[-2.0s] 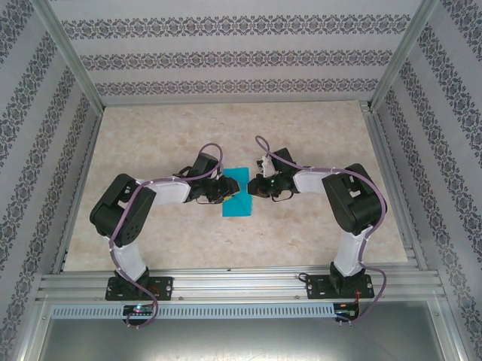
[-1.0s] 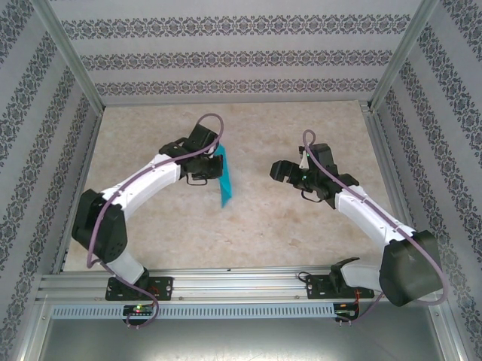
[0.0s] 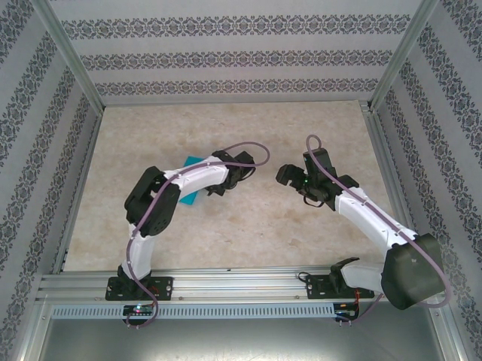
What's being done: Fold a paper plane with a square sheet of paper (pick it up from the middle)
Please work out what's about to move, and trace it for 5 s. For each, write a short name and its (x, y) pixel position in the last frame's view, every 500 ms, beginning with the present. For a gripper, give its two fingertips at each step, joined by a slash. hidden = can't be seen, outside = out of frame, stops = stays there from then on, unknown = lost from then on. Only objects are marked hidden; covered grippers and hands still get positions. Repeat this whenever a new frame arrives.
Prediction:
turquoise paper sheet: (196, 180) (207, 184) (210, 186) (217, 188) (222, 189) (222, 189) (223, 189) (223, 189) (225, 189) (231, 190) (234, 193)
robot's left gripper: (202, 181)/(202, 182) (222, 191)/(225, 193) (227, 195)/(236, 199) (232, 199)/(245, 200) (235, 200)/(236, 200) (217, 188)/(228, 187) (189, 202)/(214, 197) (192, 206)/(215, 201) (200, 205)/(221, 200) (223, 196)/(239, 191) (225, 193)/(238, 188)
robot's right gripper: (282, 176)/(303, 187) (284, 181)/(305, 192) (284, 183)/(305, 194) (279, 183)/(297, 193) (246, 187)/(248, 188) (245, 192)/(246, 192) (246, 192)/(247, 193) (245, 192)/(246, 193) (245, 192)/(246, 192) (246, 192)/(247, 192) (263, 175)/(265, 176)

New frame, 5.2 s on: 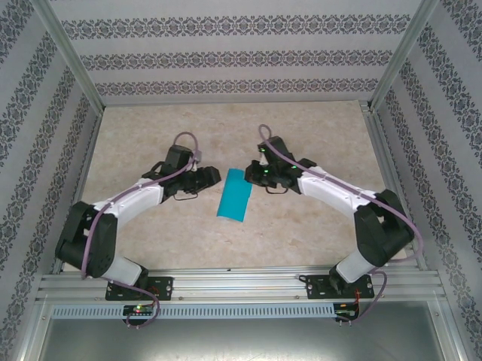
robot's left gripper: (209, 184)/(220, 179) (191, 194)/(197, 190) (199, 194)/(203, 191) (229, 190)/(229, 190) (230, 198)/(230, 198) (229, 198)/(230, 198) (229, 198)/(230, 198) (229, 198)/(230, 198) (230, 198)/(230, 198) (232, 184)/(232, 184) (228, 188)/(229, 188)
robot's right gripper: (247, 177)/(248, 177) (219, 204)/(219, 204) (223, 209)/(223, 209) (235, 191)/(242, 192) (247, 198)/(257, 202) (248, 203)/(258, 208) (247, 212)/(255, 215) (245, 214)/(251, 216) (250, 213)/(250, 213) (253, 212)/(253, 212) (242, 203)/(242, 203)

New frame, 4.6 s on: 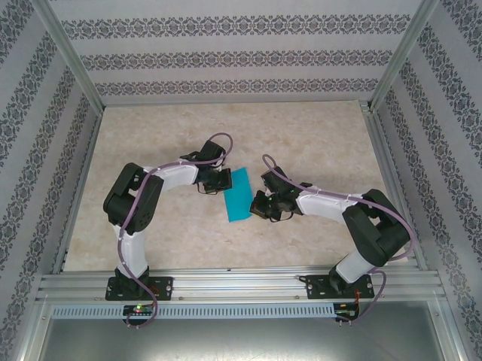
robot's left gripper: (229, 187)/(230, 187) (228, 188)/(229, 188) (227, 186)/(227, 186) (226, 187)/(226, 187) (226, 187)/(226, 187) (226, 187)/(226, 187) (226, 187)/(226, 187) (226, 187)/(226, 187) (226, 188)/(227, 187) (219, 188)/(222, 187) (210, 185)/(215, 182)
robot's right gripper: (252, 212)/(252, 212) (239, 201)/(239, 201) (233, 201)/(233, 201) (233, 201)/(233, 201) (233, 202)/(233, 202) (232, 201)/(232, 201) (232, 201)/(232, 201) (232, 201)/(232, 201) (232, 201)/(232, 201) (228, 199)/(232, 201) (226, 197)/(232, 201)

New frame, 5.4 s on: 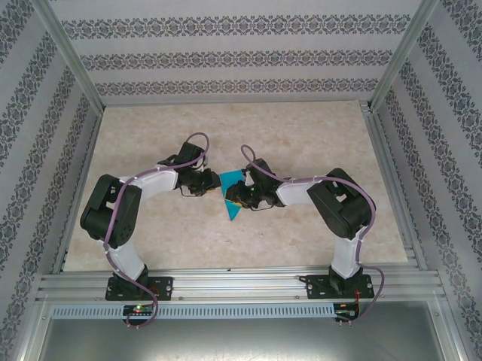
robot's left gripper: (215, 188)/(220, 186) (223, 191)/(223, 191) (229, 197)/(229, 197) stops
robot's right gripper: (227, 198)/(232, 201) (232, 201)/(232, 201) (232, 201)/(232, 201) (232, 201)/(232, 201) (236, 197)/(236, 197) (241, 197)/(241, 197) (243, 195)/(243, 195) (258, 183)/(258, 183) (241, 197)/(241, 197) (234, 213)/(234, 213) (235, 219)/(235, 219)

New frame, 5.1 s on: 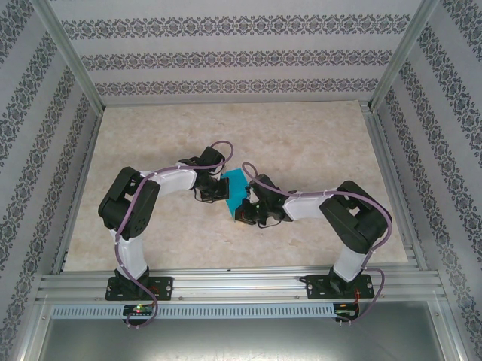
robot's left gripper: (226, 199)/(226, 199) (226, 199)/(226, 199) (226, 199)/(226, 199) (226, 197)/(226, 197) (229, 191)/(229, 191) (223, 191)/(226, 191) (232, 208)/(233, 208) (231, 212)/(232, 212) stops
robot's right gripper: (236, 219)/(236, 219) (230, 208)/(230, 208) (233, 216)/(233, 216) (240, 198)/(240, 198) (239, 194)/(239, 194) (240, 196)/(240, 196) (240, 197)/(240, 197) (239, 197)/(239, 197) (237, 206)/(237, 206) (236, 207)/(236, 207) (245, 198)/(245, 198)

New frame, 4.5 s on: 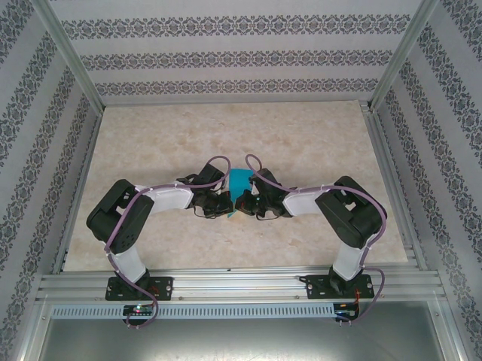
robot's left gripper: (231, 212)/(232, 212) (230, 214)/(231, 213) (231, 212)/(231, 212) (231, 211)/(231, 211) (236, 207)/(237, 207) (234, 212)/(235, 212) (229, 222)/(229, 222) (228, 208)/(231, 208) (235, 198)/(235, 198) (230, 199)/(231, 199) (230, 199)/(231, 199)
robot's right gripper: (236, 207)/(236, 207) (245, 198)/(245, 198) (252, 187)/(252, 187) (242, 198)/(242, 198) (242, 197)/(242, 197) (241, 197)/(241, 197) (241, 198)/(241, 198) (245, 193)/(247, 194) (256, 187)/(263, 192) (253, 192)/(260, 196) (249, 191)/(254, 194)

